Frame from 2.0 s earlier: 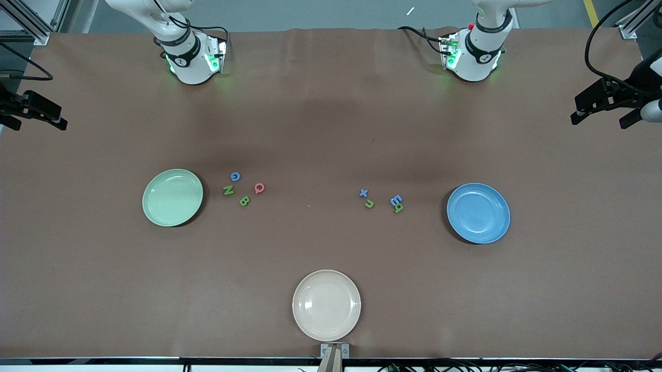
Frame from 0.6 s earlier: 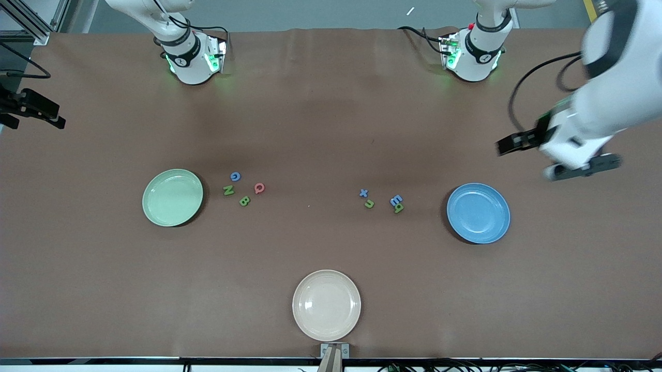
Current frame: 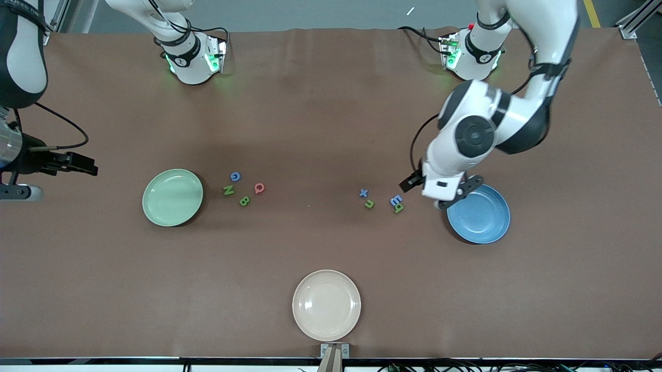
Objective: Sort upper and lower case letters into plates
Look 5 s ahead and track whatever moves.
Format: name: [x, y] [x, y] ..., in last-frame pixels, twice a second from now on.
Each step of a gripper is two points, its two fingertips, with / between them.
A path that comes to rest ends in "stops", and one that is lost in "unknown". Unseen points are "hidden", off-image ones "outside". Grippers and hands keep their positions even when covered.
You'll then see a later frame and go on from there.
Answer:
robot's left gripper: [408, 186]/[434, 169] [387, 198]/[408, 181] [386, 206]/[405, 189] [385, 209]/[403, 193] [386, 207]/[401, 195] [389, 205]/[397, 199] [391, 203]/[399, 196] [421, 197]/[432, 192] [469, 200]/[480, 197] [480, 202]/[491, 201] [473, 197]/[485, 197]
robot's right gripper: [58, 172]/[95, 172] [125, 186]/[155, 188] [181, 195]/[209, 194] [211, 194]/[235, 192] [216, 194]/[239, 192] [219, 193]/[238, 192] [222, 192]/[236, 191] [221, 188]/[231, 188] [183, 192]/[193, 192] [174, 191]/[183, 190] [169, 190]/[180, 190]

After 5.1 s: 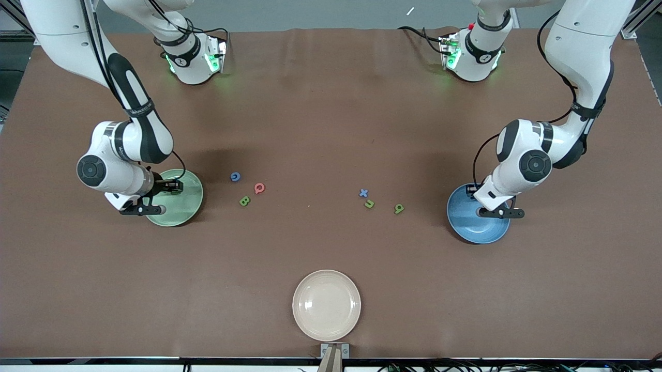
green letter B: [245, 200] [245, 200] [245, 200] [245, 200] [245, 200] [243, 201] [236, 201] [215, 201] [189, 201] stops
robot's left gripper: [473, 197]/[484, 197] [470, 198]/[490, 198] [447, 204]/[475, 199] [406, 214]/[428, 199] [391, 220]/[412, 205] [391, 220]/[410, 207] [389, 216]/[405, 206] [390, 215]/[401, 209] [392, 216]/[401, 210] [422, 219]/[431, 214] [463, 218]/[472, 214]
robot's right gripper: [166, 190]/[181, 189] [164, 191]/[191, 192] [208, 190]/[233, 198] [241, 193]/[263, 205] [238, 196]/[258, 207] [243, 197]/[252, 202] [242, 197]/[247, 200] [199, 196]/[205, 198] [169, 197]/[176, 199] [185, 195]/[191, 196] [178, 192]/[198, 195]

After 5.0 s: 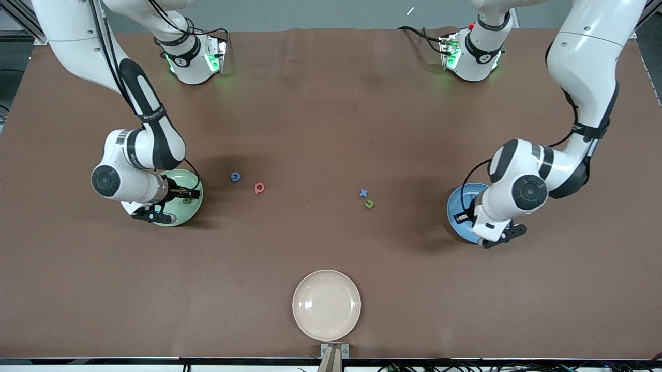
robot's left gripper: [461, 218]/[471, 214] [478, 217]/[488, 213] [484, 222]/[493, 218] [481, 224]/[492, 220] [468, 221]/[494, 213] [421, 213]/[445, 200] [374, 206]/[396, 189] [363, 209]/[382, 191] [362, 210]/[379, 193] [361, 211]/[376, 195] [365, 209]/[370, 203]
robot's right gripper: [178, 192]/[197, 195] [199, 189]/[225, 193] [218, 182]/[242, 187] [221, 176]/[245, 180] [226, 175]/[245, 178] [233, 174]/[245, 176] [233, 175]/[245, 176] [231, 177]/[244, 179] [232, 178]/[241, 179] [198, 183]/[207, 184] [174, 184]/[183, 184]

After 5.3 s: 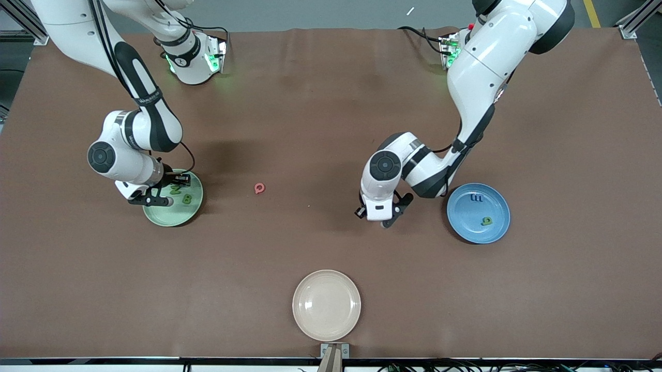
robot's left gripper: [366, 210]/[371, 205] [395, 212]/[401, 206] [441, 206]/[447, 201] [479, 209]/[486, 206] [486, 213]/[493, 210] [486, 210]/[493, 208] [476, 213]/[496, 207] [440, 210]/[467, 201] [378, 201]/[403, 189] [351, 198]/[375, 187] [353, 197]/[374, 186]
robot's right gripper: [180, 183]/[189, 184] [173, 185]/[193, 186] [201, 181]/[227, 186] [240, 178]/[264, 186] [249, 183]/[271, 192] [252, 186]/[268, 193] [256, 188]/[265, 192] [255, 188]/[264, 192] [215, 200]/[225, 203] [161, 207]/[172, 208] [164, 208]/[174, 209]

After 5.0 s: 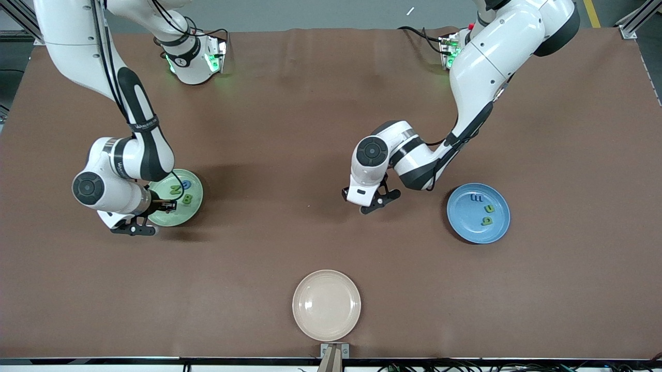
robot's left gripper: [353, 197]/[374, 186] [358, 193]/[371, 186] [357, 195]/[368, 189] [360, 197]/[368, 193] [360, 197]/[368, 193] [381, 202]/[389, 197] [439, 207]/[448, 203] [476, 223]/[486, 221] [470, 225]/[480, 223] [471, 221]/[480, 219] [474, 227]/[498, 220]
robot's right gripper: [164, 208]/[174, 209] [165, 208]/[176, 208] [156, 206]/[182, 207] [145, 202]/[173, 203] [110, 192]/[143, 193] [81, 186]/[116, 186] [78, 184]/[113, 183] [77, 185]/[112, 183] [66, 186]/[103, 184] [45, 185]/[84, 183] [30, 183]/[70, 183]

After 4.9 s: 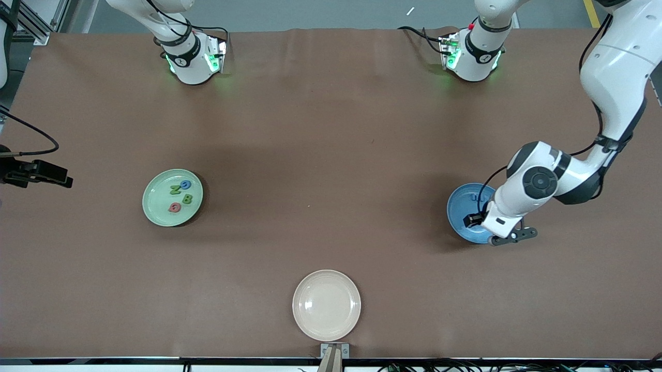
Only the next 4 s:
robot's left gripper: [471, 225]/[491, 220] [493, 228]/[521, 219] [495, 231]/[524, 222] [493, 224]/[523, 220] [485, 218]/[516, 214] [501, 214]/[534, 210] [532, 191]/[570, 187] [573, 158]/[616, 156] [582, 148]/[625, 147]
robot's right gripper: [30, 184]/[70, 184] [45, 177]/[85, 175] [42, 166]/[82, 164] [38, 150]/[79, 148] [33, 142]/[75, 139] [31, 127]/[74, 124] [34, 118]/[76, 116] stops

